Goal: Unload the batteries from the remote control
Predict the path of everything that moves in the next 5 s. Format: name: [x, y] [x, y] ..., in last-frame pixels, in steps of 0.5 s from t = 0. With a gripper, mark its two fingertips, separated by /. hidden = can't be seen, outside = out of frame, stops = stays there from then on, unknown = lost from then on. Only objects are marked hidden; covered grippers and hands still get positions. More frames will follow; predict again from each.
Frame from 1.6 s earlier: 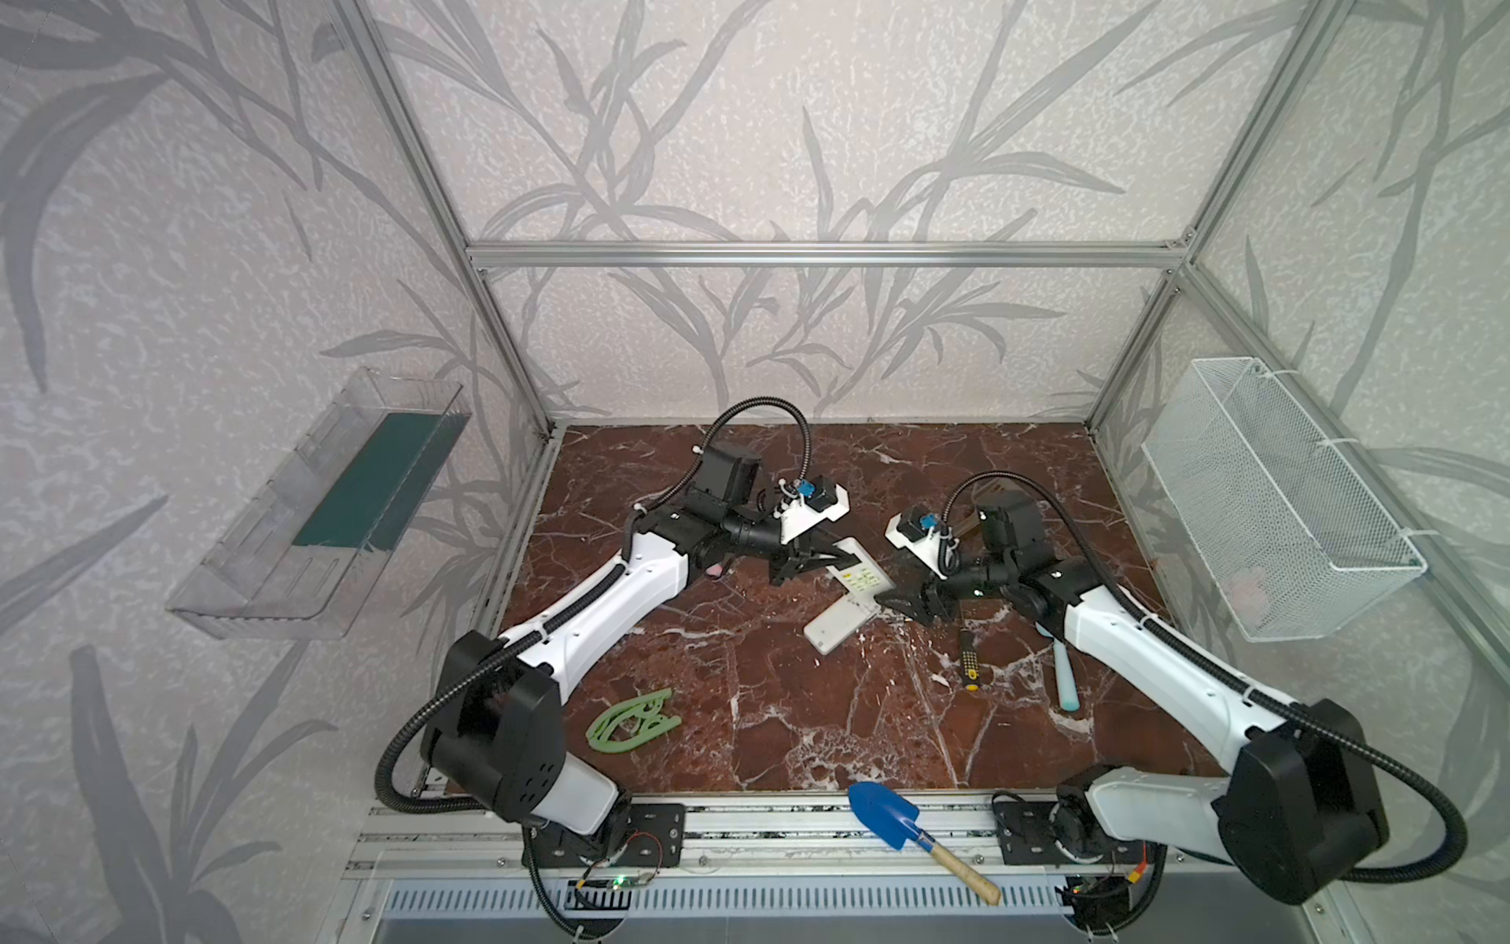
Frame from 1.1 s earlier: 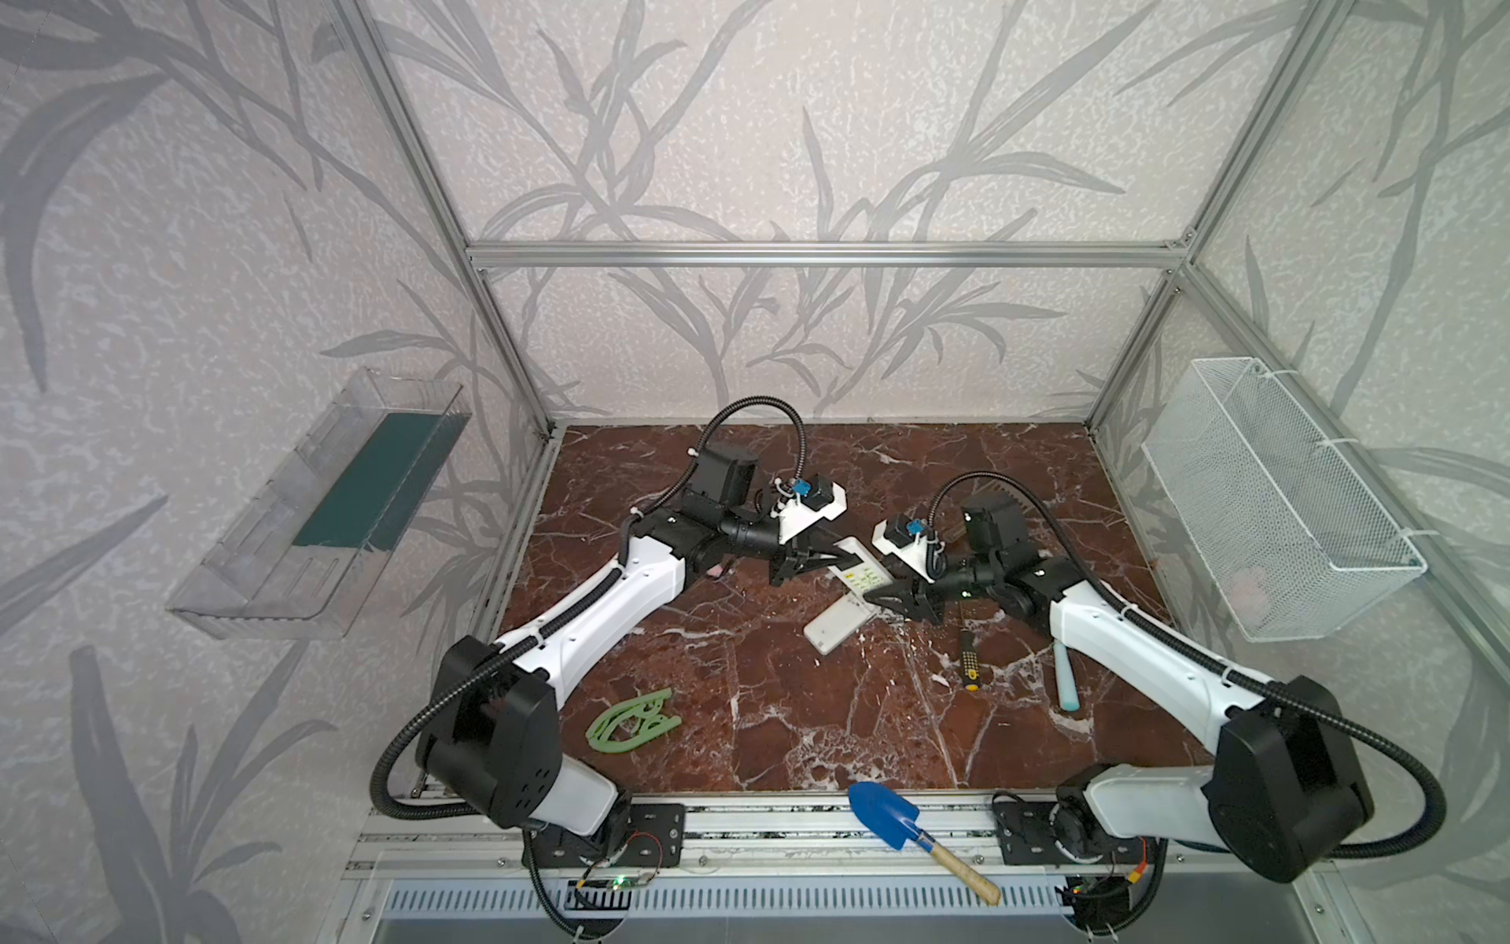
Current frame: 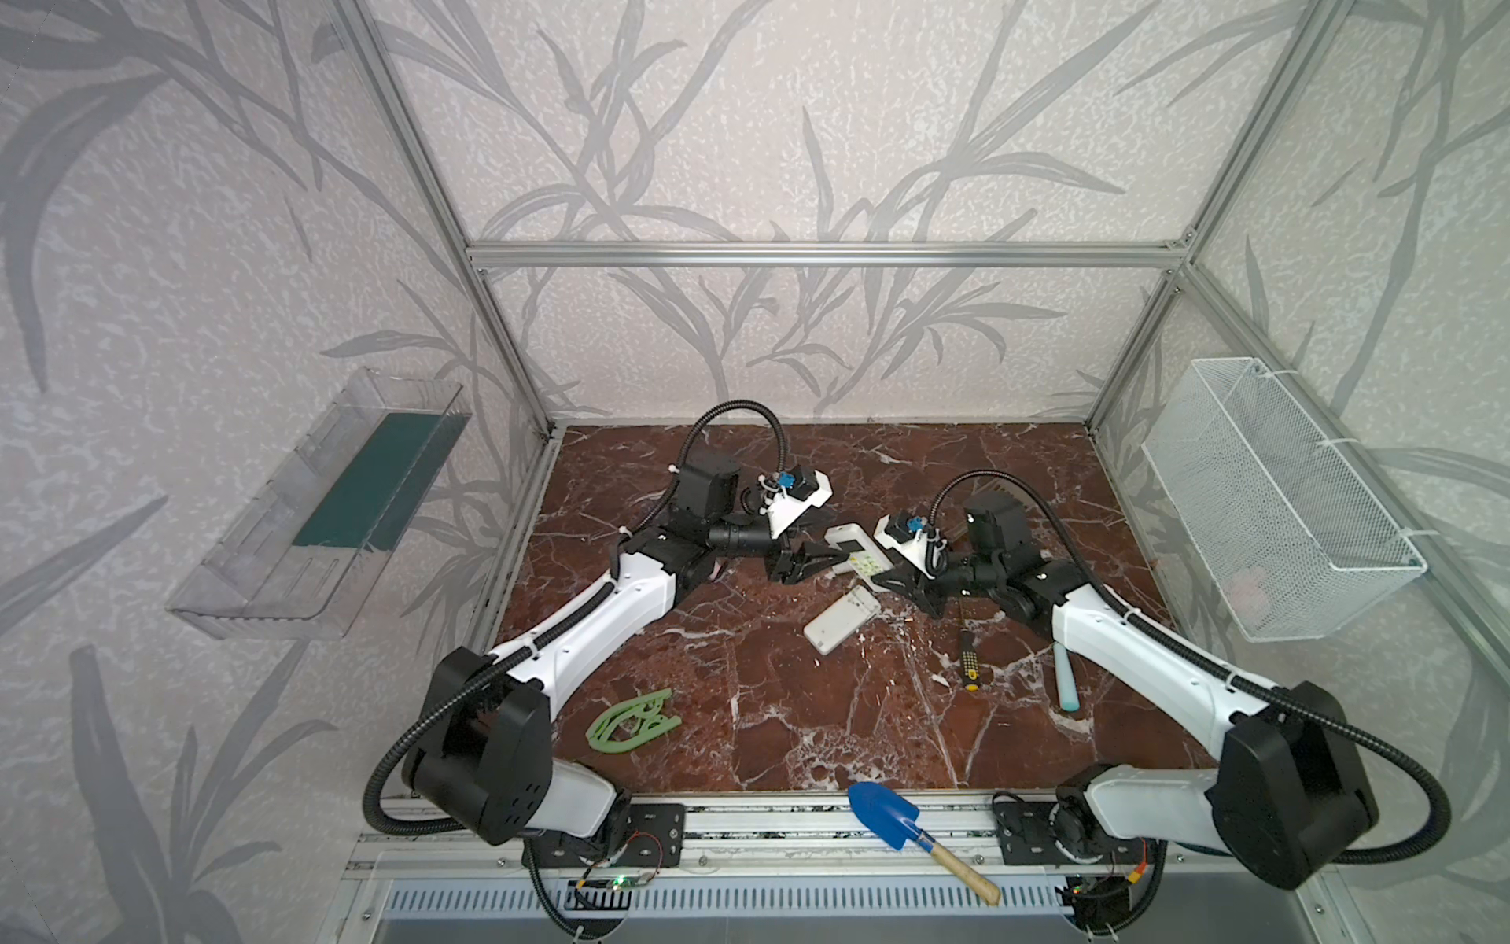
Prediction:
white remote control with green batteries: [861, 557] [869, 545] [876, 533] [870, 529] [864, 524] [861, 524] [856, 522] [859, 520] [857, 520] [844, 517] [851, 534]
robot's left gripper: [836, 519]/[845, 557] [795, 500]/[836, 515] [790, 520]/[825, 495] [811, 531]/[843, 500] [825, 524]/[847, 496] [837, 518]/[850, 499] [844, 517]/[851, 507] [847, 511]/[851, 505] [844, 511]/[847, 505] [829, 506]/[833, 502] [833, 519]/[837, 516]
robot's right gripper: [873, 577]/[876, 568] [902, 552]/[908, 544] [903, 545]/[908, 537] [892, 534]/[896, 525] [886, 522]/[891, 514] [882, 524]/[886, 516] [879, 521]/[883, 513] [882, 518]/[886, 510] [872, 549]/[891, 512] [883, 571]/[914, 529] [917, 542]/[943, 540]

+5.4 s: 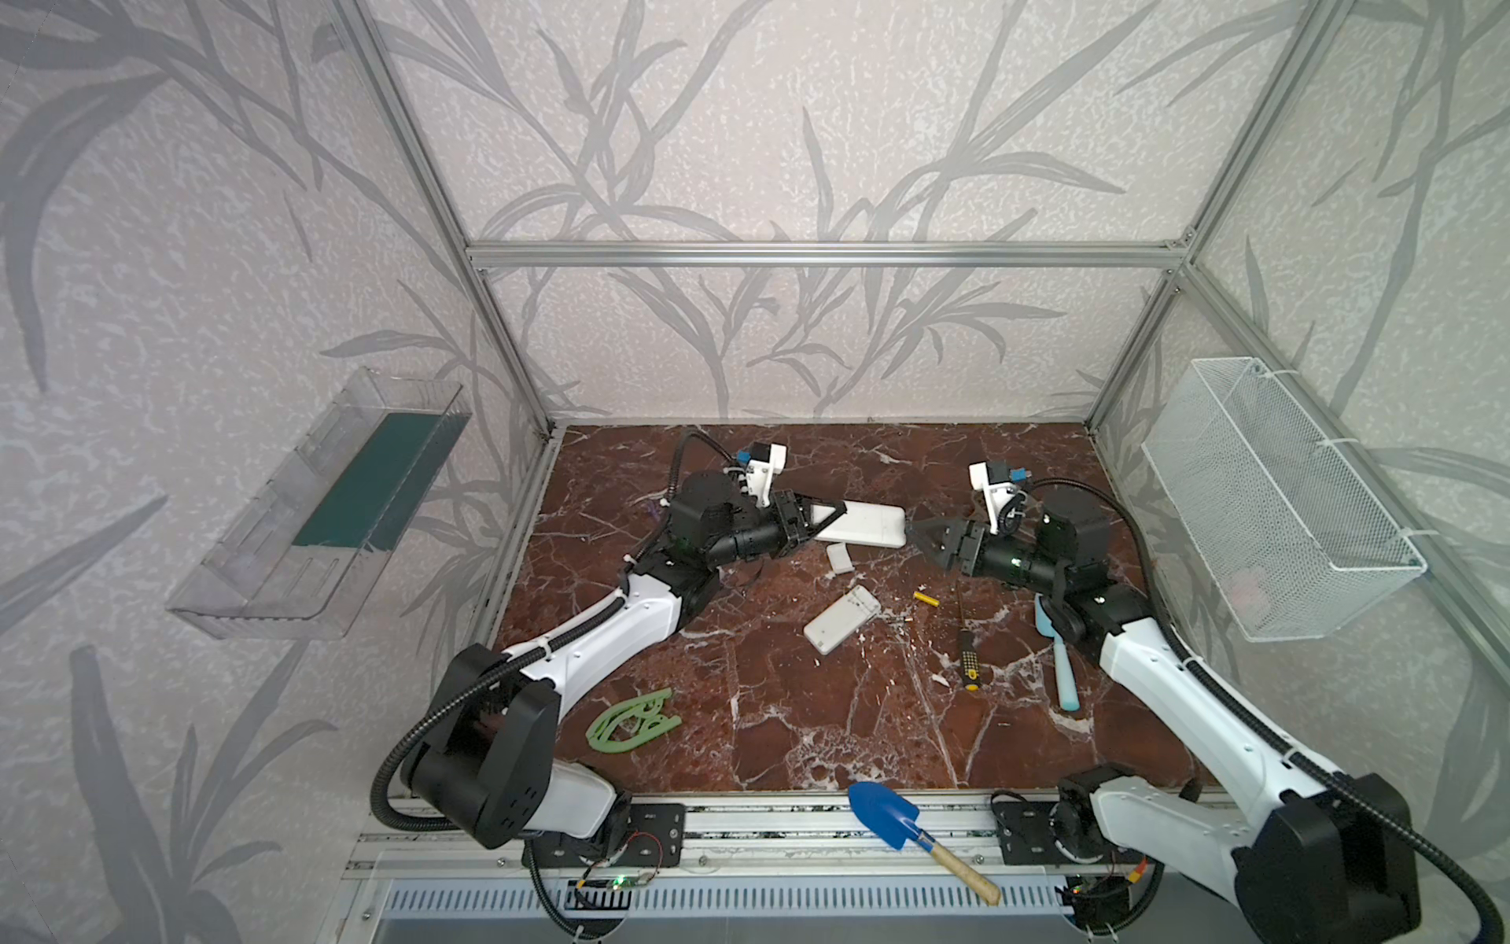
robot's right gripper: [907, 528]/[923, 530] [888, 527]/[902, 529] [881, 522]/[891, 523] [885, 519]/[892, 520] [882, 519]/[893, 520] [883, 519]/[896, 519] [878, 520]/[896, 521] [890, 515]/[912, 516] [898, 511]/[916, 513] [894, 514]/[907, 516] [895, 515]/[900, 515]

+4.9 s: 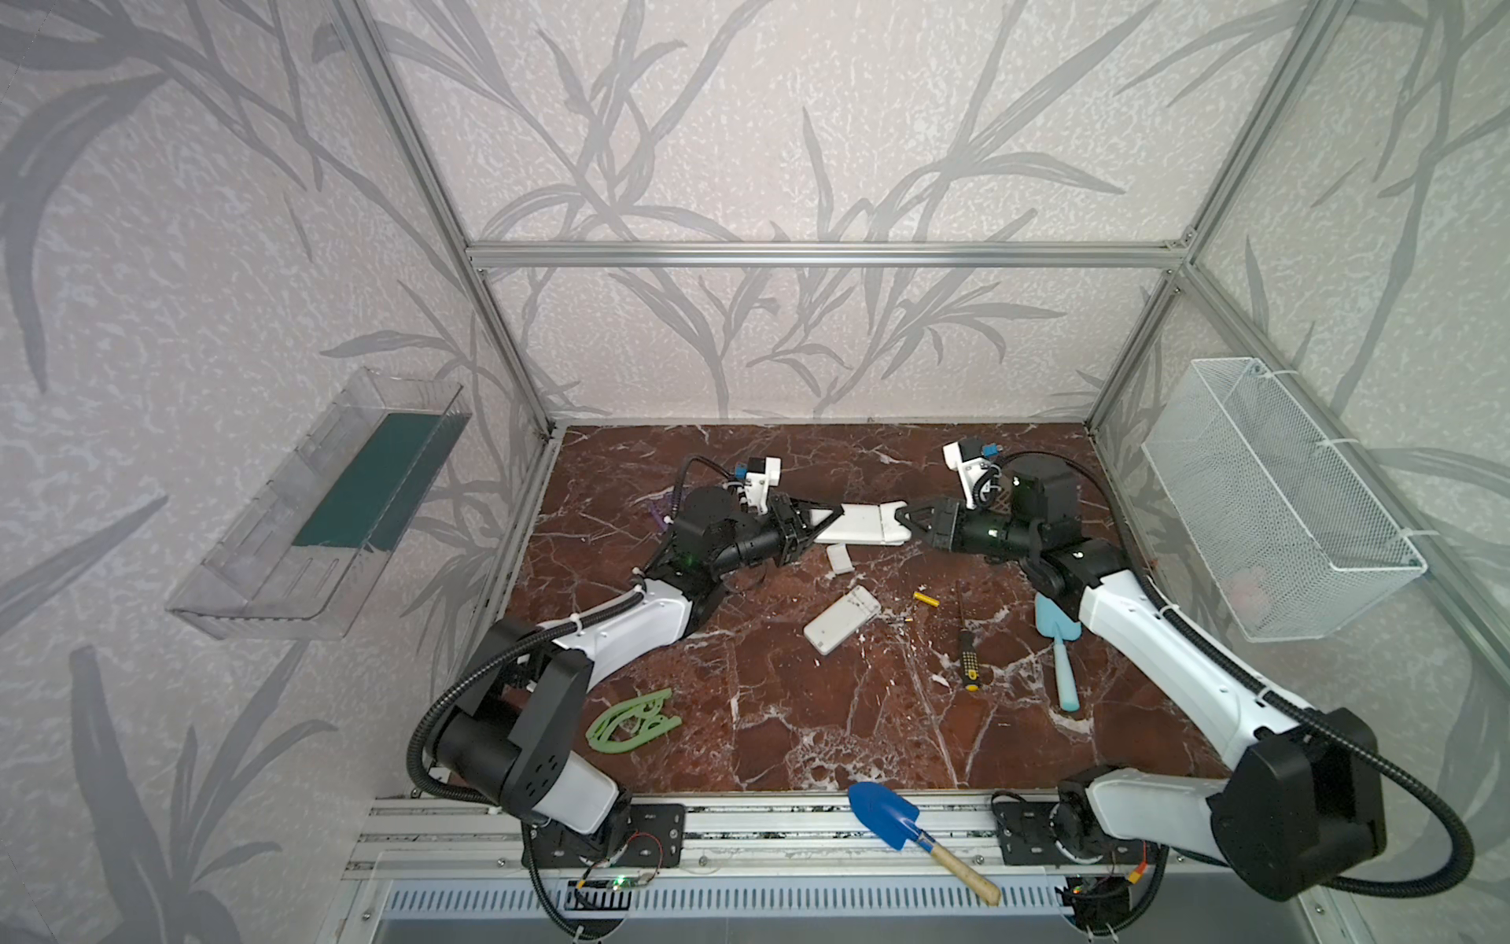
white remote control with green batteries: [861, 524] [858, 528] [855, 536] [847, 551] [839, 566] [835, 575] [834, 586] stops
small white battery cover: [897, 524] [898, 521] [908, 521] [936, 534] [961, 563] [978, 576] hidden hidden hidden hidden hidden
robot's left gripper: [840, 516]/[842, 512] [839, 522]/[841, 518] [838, 522]/[840, 518] [829, 543]/[833, 540] [824, 559]/[828, 556] [823, 560]/[827, 557] [821, 574]/[825, 572] stops
robot's right gripper: [895, 514]/[901, 515] [889, 517]/[890, 517] [892, 516]/[892, 516] [931, 536]/[931, 536] [958, 574]/[959, 574] [953, 564]/[975, 571] [923, 529]/[946, 520] [852, 609]/[866, 564] [823, 609]/[835, 565] [816, 606]/[823, 575] [817, 606]/[822, 574]

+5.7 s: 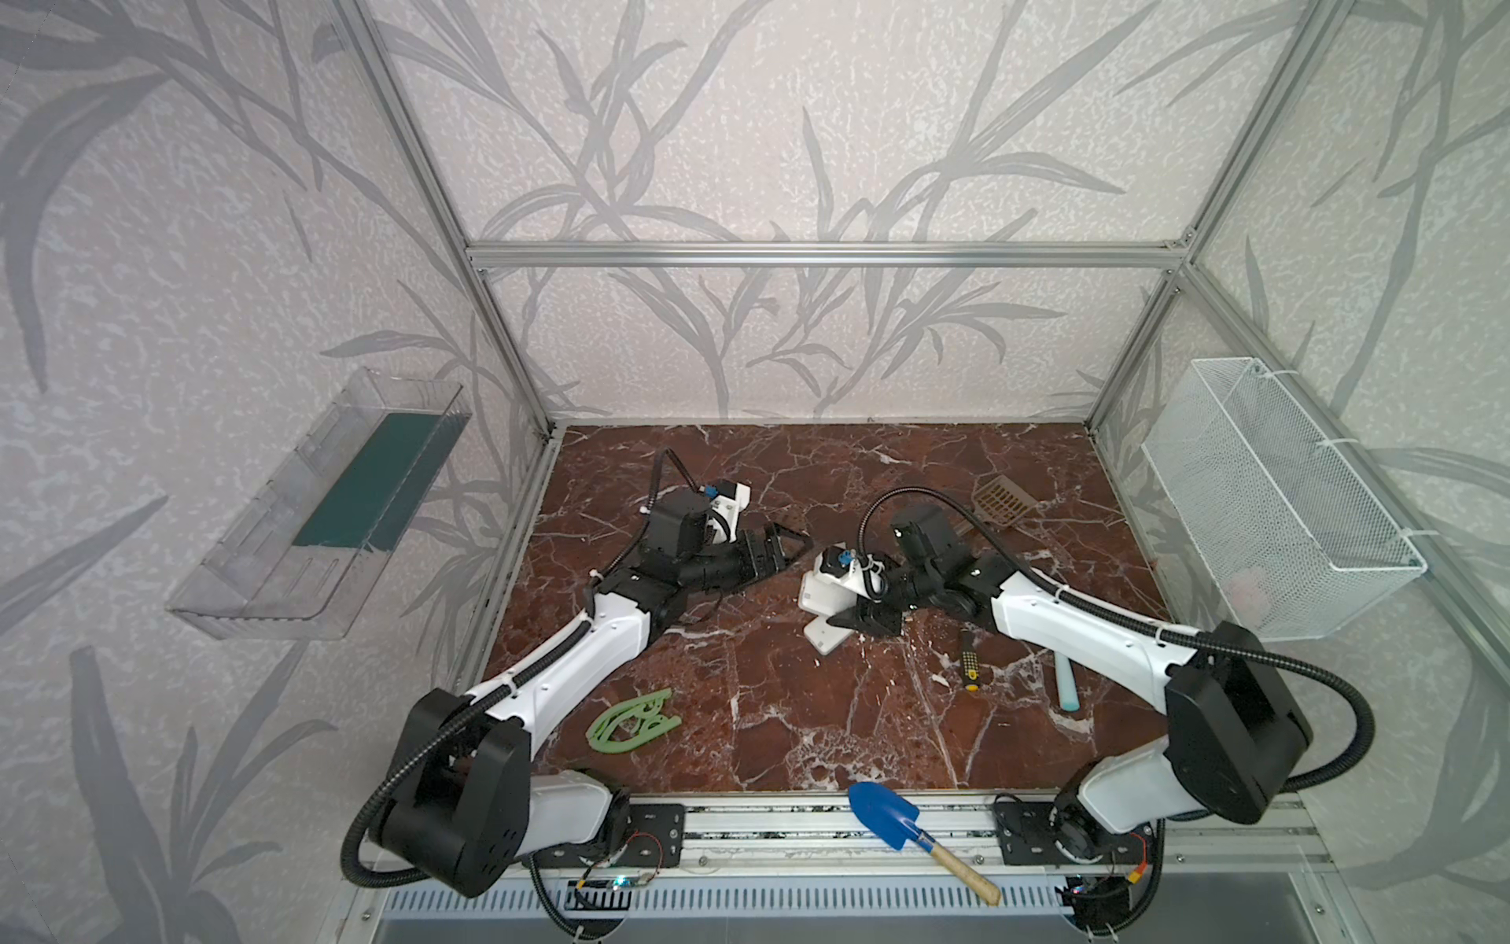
white remote control with green batteries: [835, 599] [824, 636] [814, 672] stops
robot's left gripper: [775, 559]/[808, 543] [715, 559]/[759, 540] [709, 562]/[754, 543] [706, 564]/[752, 545] [705, 567]/[752, 549] [705, 565]/[752, 550] [704, 566]/[752, 552] [704, 569]/[753, 556] [706, 567]/[754, 554] [723, 562]/[769, 552] [747, 560]/[789, 553]
robot's right gripper: [828, 622]/[832, 589] [824, 681]/[822, 647] [812, 702]/[808, 671] [805, 689]/[801, 659] [801, 695]/[796, 664] [803, 697]/[797, 663] [804, 700]/[797, 660] [802, 687]/[798, 643] [799, 654]/[806, 608] [865, 595]/[897, 576] [949, 650]/[986, 647]

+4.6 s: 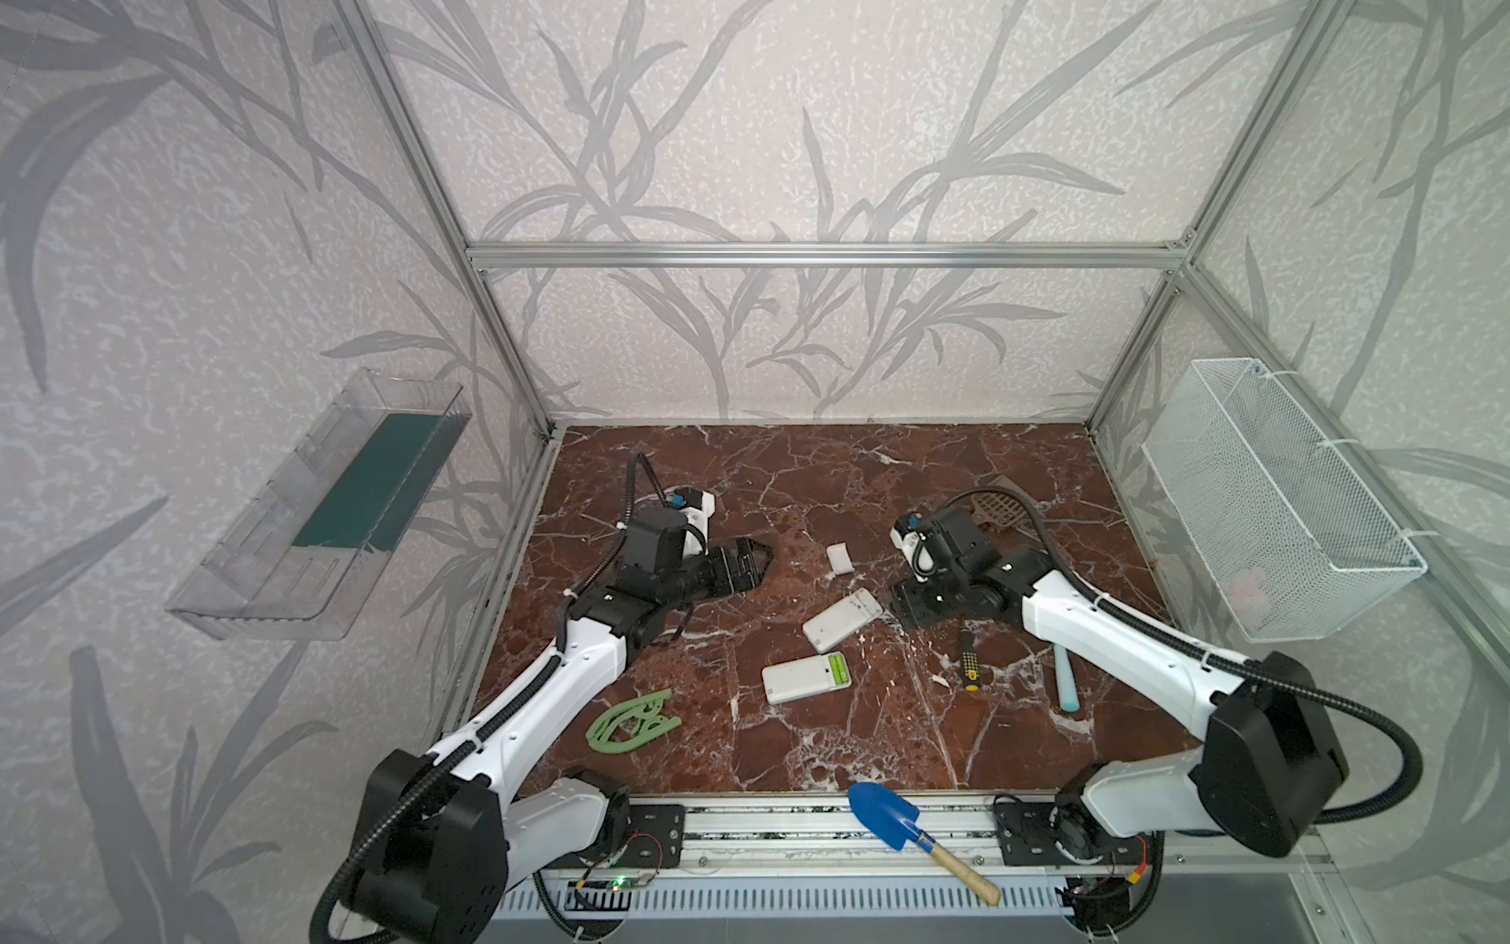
black and yellow screwdriver: [967, 651] [967, 651] [967, 651] [968, 649] [960, 634] [902, 622] [864, 624] [857, 610] [848, 586] [844, 577] [842, 574]
robot's left gripper: [728, 561]/[773, 553] [752, 562]/[793, 554] [773, 557]/[812, 548] [774, 555]/[814, 546] [775, 552]/[814, 541] [777, 548]/[815, 535] [776, 539]/[813, 523] [789, 525]/[813, 508] [801, 535]/[821, 519] [806, 535]/[821, 522] [814, 524]/[816, 522]
robot's right gripper: [890, 607]/[925, 593] [953, 656]/[989, 655] [952, 661]/[977, 662] [962, 663]/[976, 664] [949, 644]/[962, 643] [892, 638]/[903, 630] [865, 643]/[874, 632] [867, 631]/[876, 619] [868, 609]/[878, 597] [865, 603]/[875, 592] [861, 599]/[871, 588]

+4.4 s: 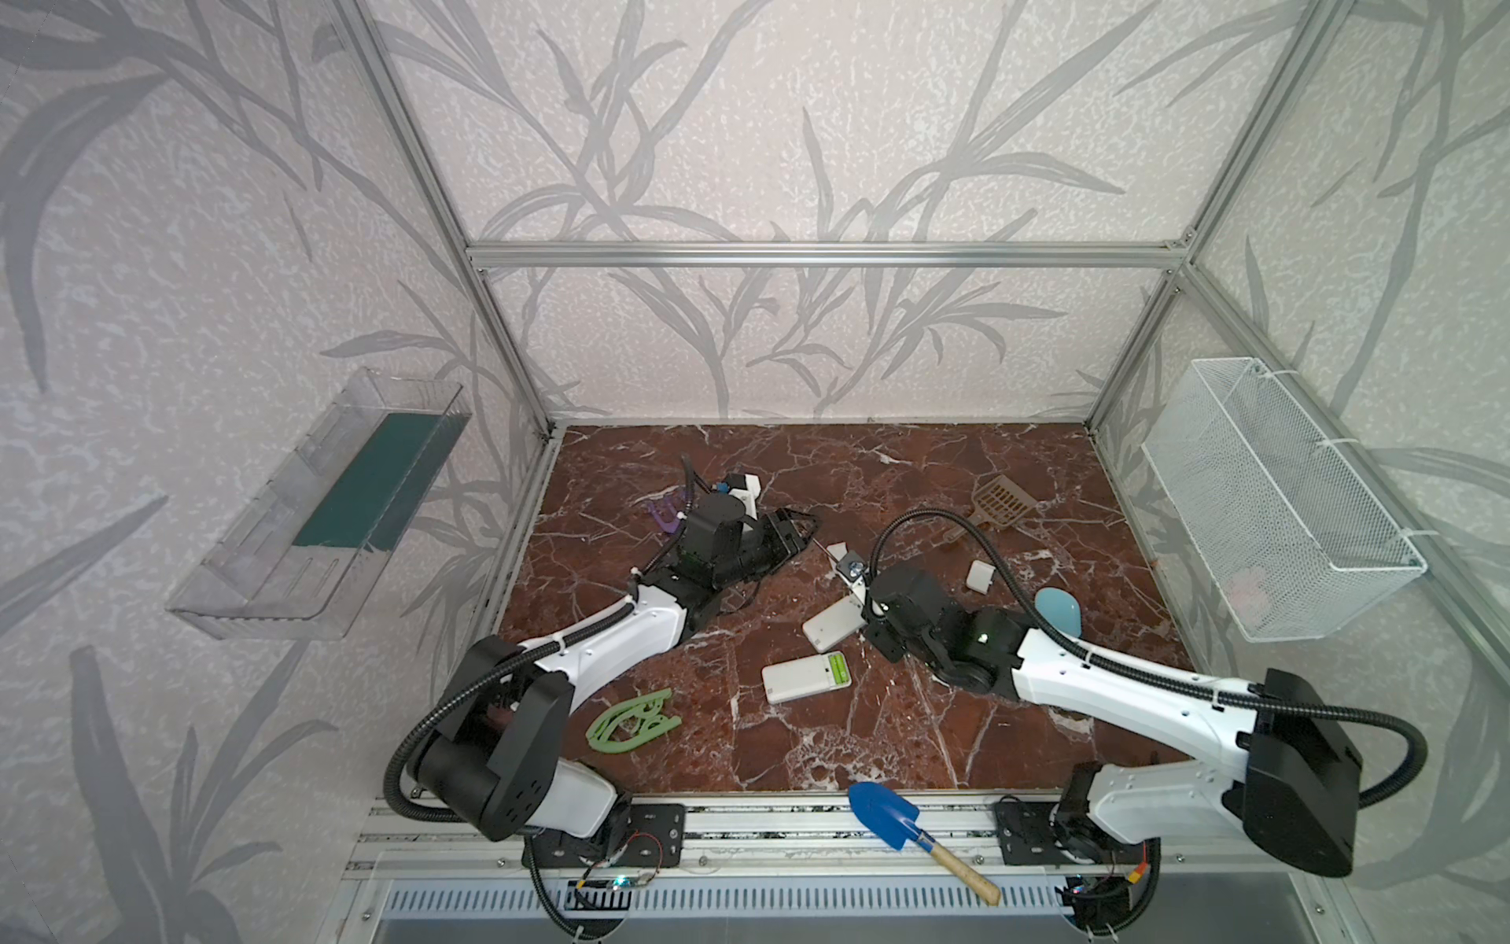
robot's left gripper: [805, 535]/[821, 521] [811, 528]/[818, 522] [809, 519]/[809, 519] [798, 505]/[798, 505] [800, 499]/[800, 499] [800, 498]/[800, 497] [798, 501]/[798, 501] [796, 501]/[796, 501] [796, 506]/[796, 506] [794, 505]/[795, 505] [763, 534]/[789, 502]
robot's right gripper: [865, 603]/[876, 592] [861, 599]/[872, 588] [855, 599]/[867, 586] [862, 599]/[893, 562] [861, 597]/[883, 553] [858, 583]/[874, 551] [858, 568]/[867, 551] [856, 563]/[864, 549] [854, 575]/[866, 550] [856, 568]/[862, 555] [860, 585]/[867, 571]

